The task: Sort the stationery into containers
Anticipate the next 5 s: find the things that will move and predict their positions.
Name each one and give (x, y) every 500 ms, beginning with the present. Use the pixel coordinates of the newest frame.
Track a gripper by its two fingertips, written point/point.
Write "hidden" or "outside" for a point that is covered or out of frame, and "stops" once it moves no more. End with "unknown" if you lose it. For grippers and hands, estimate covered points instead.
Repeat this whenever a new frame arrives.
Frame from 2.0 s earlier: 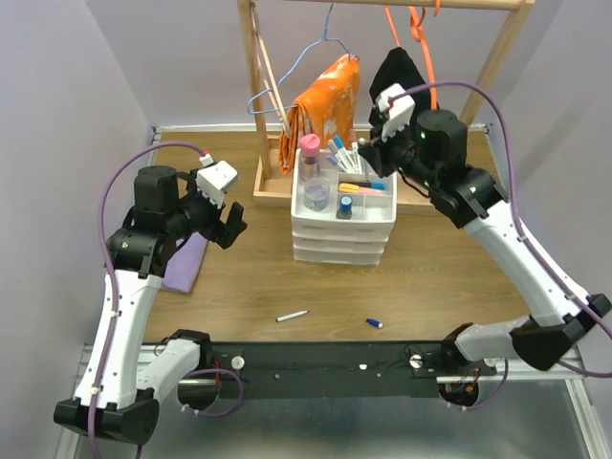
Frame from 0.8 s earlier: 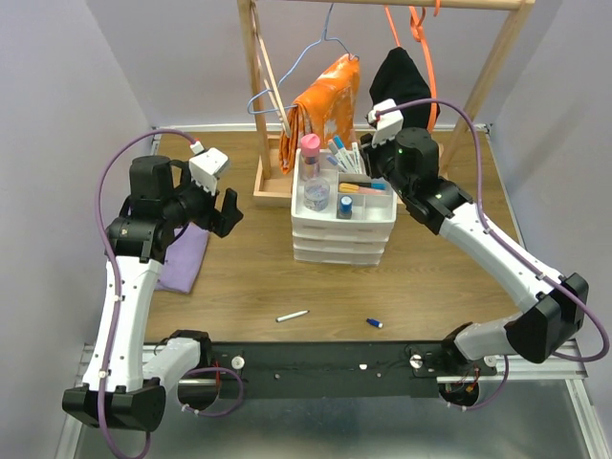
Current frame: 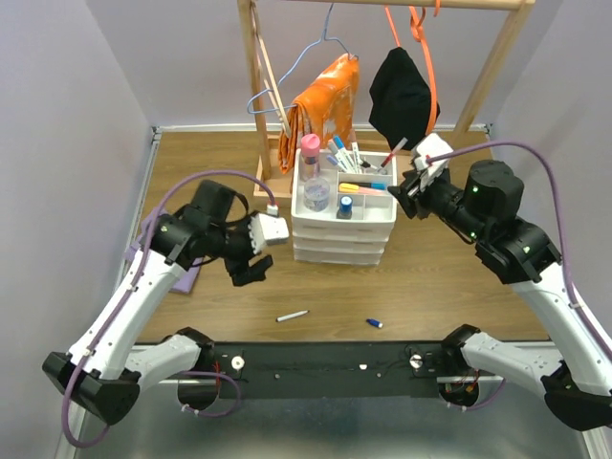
white marker: (293, 316) (293, 316) (293, 316) (293, 316) (293, 316) (293, 316) hidden hidden (306, 179) stops
robot's left gripper: (260, 251)/(266, 279) (280, 285)/(287, 298) (298, 290)/(305, 303) (295, 290)/(302, 309) (293, 311)/(297, 323) (288, 312)/(291, 319) (315, 303)/(315, 303) (317, 192)/(317, 192) (305, 183)/(305, 183) stops
robot's right gripper: (389, 186)/(402, 174) (395, 205)/(404, 192) (395, 194)/(405, 181) (394, 197)/(404, 183) (392, 194)/(402, 179) (393, 194)/(404, 179) (403, 180)/(416, 166) (380, 136)/(402, 122) (339, 182)/(344, 163) (327, 174)/(328, 159) (313, 175)/(313, 162)

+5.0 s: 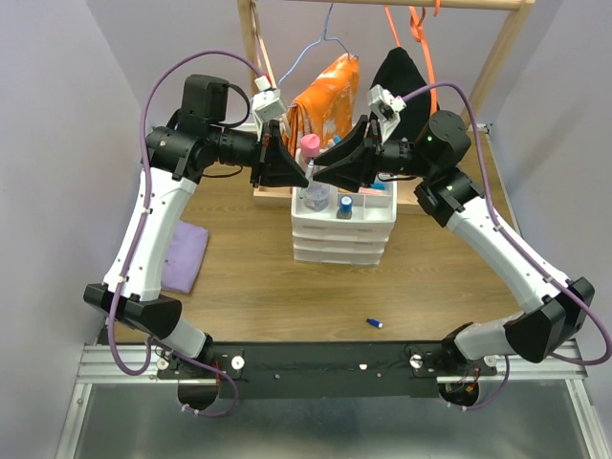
white marker: (308, 175) (308, 177) (308, 178) (308, 178) (308, 172) (308, 168) (307, 169) (303, 172) (298, 175) (288, 197) (273, 226)
robot's left gripper: (309, 181)/(309, 181) (313, 182)/(313, 182) (309, 191)/(309, 199) (309, 188)/(310, 197) (311, 184)/(312, 192) (315, 185)/(315, 187) (315, 185)/(315, 187) (310, 188)/(310, 190) (298, 184)/(299, 186) (285, 214)/(286, 216) (271, 238)/(272, 240)
robot's right gripper: (313, 175)/(313, 162) (308, 169)/(308, 169) (308, 159)/(308, 159) (308, 161)/(308, 161) (306, 163)/(306, 163) (303, 165)/(303, 165) (306, 165)/(306, 165) (310, 171)/(310, 171) (317, 187)/(321, 172) (373, 254)/(372, 238) (386, 304)/(383, 294)

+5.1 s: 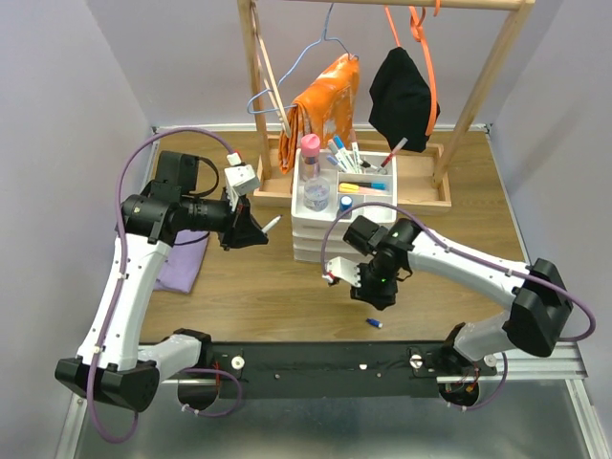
white marker: (269, 227) (260, 226) (239, 213) (228, 211) (224, 210) (224, 211) (228, 212) (278, 219) (307, 222) (312, 220) (317, 217)
blue marker cap: (374, 323) hidden hidden hidden hidden hidden hidden hidden (393, 214) (372, 204) (351, 194)
robot's left gripper: (268, 237)/(268, 238) (260, 235)/(261, 237) (241, 224)/(242, 225) (230, 222)/(231, 223) (226, 221)/(227, 222) (226, 223)/(227, 224) (229, 220)/(230, 222) (283, 247)/(284, 248) (314, 230)/(314, 231) (318, 233)/(318, 234) (319, 232)/(319, 233)
robot's right gripper: (378, 308)/(377, 297) (374, 326)/(376, 315) (376, 330)/(378, 320) (378, 330)/(380, 322) (378, 329)/(380, 322) (378, 325)/(378, 325) (362, 286)/(362, 286) (391, 214)/(391, 214) (380, 203)/(380, 203) (357, 180)/(357, 180) (345, 180)/(345, 180)

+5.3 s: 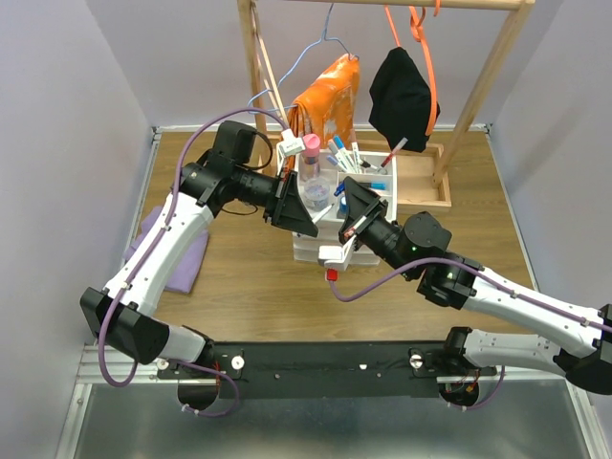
white marker: (320, 216) (321, 212) (321, 208) (321, 203) (320, 202) (323, 200) (323, 201) (322, 211) (309, 203) (291, 171) (266, 127)
blue marker cap: (340, 188) (340, 189) (339, 189) (334, 187) (333, 188) (338, 190) (338, 190) (336, 203) (323, 194) (304, 159) (278, 110)
robot's left gripper: (318, 230)/(318, 231) (317, 225)/(318, 225) (318, 223)/(318, 223) (319, 220)/(319, 220) (318, 217)/(318, 217) (321, 212)/(321, 211) (321, 209)/(321, 209) (316, 224)/(317, 225) (302, 214)/(303, 215) (290, 170)/(291, 172) (266, 138)/(267, 139)
robot's right gripper: (344, 180)/(344, 180) (342, 181)/(342, 181) (342, 181)/(342, 181) (338, 176)/(338, 176) (335, 180)/(335, 180) (342, 186)/(342, 186) (337, 180)/(337, 180) (338, 201)/(338, 201) (348, 221)/(339, 200) (366, 186)/(401, 148) (285, 118)/(317, 80)

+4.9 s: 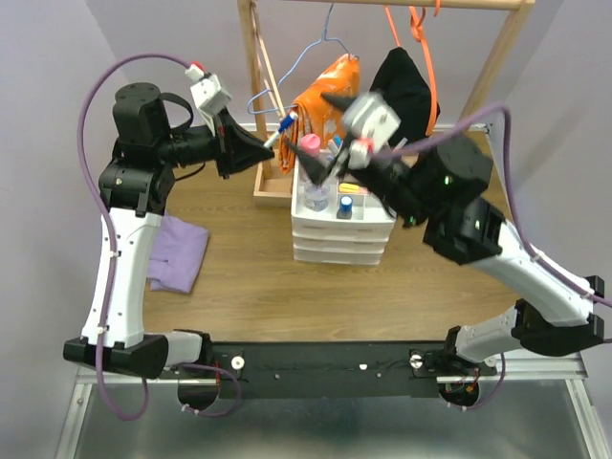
white marker: (274, 138) (251, 101) (249, 95) (250, 94) (250, 95) (252, 97) (305, 122) (358, 148) (374, 152) (380, 160) (379, 170)
blue marker cap: (287, 122) (260, 80) (258, 74) (258, 72) (259, 73) (260, 75) (310, 103) (360, 131) (374, 137) (379, 146) (378, 156)
robot's left gripper: (272, 148)/(273, 149) (250, 108)/(251, 109) (251, 108)/(252, 109) (251, 106)/(252, 108) (251, 108)/(252, 109) (254, 110)/(256, 111) (242, 107)/(263, 126) (232, 133)/(257, 151) (232, 143)/(257, 160) (232, 145)/(257, 162) (233, 151)/(258, 167)
robot's right gripper: (286, 138)/(319, 96) (280, 94)/(291, 80) (255, 114)/(261, 100) (244, 108)/(253, 95) (245, 95)/(254, 83) (245, 88)/(249, 83) (271, 81)/(273, 79) (355, 136)/(357, 134) (367, 148)/(370, 146) (373, 153)/(375, 151) (374, 162)/(379, 157)

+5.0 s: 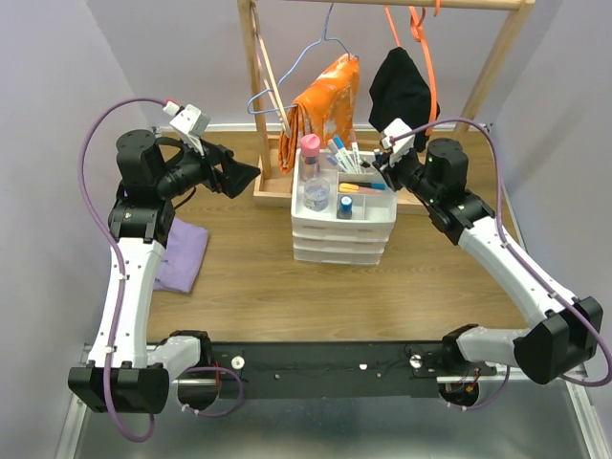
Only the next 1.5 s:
blue marker cap: (378, 156) hidden (396, 171) (396, 171)
robot's left gripper: (233, 152)/(258, 167) (233, 146)/(258, 162) (218, 149)/(248, 163) (186, 158)/(221, 162)
robot's right gripper: (374, 162)/(378, 158) (381, 155)/(399, 139) (431, 172)/(467, 167) (467, 180)/(503, 191)

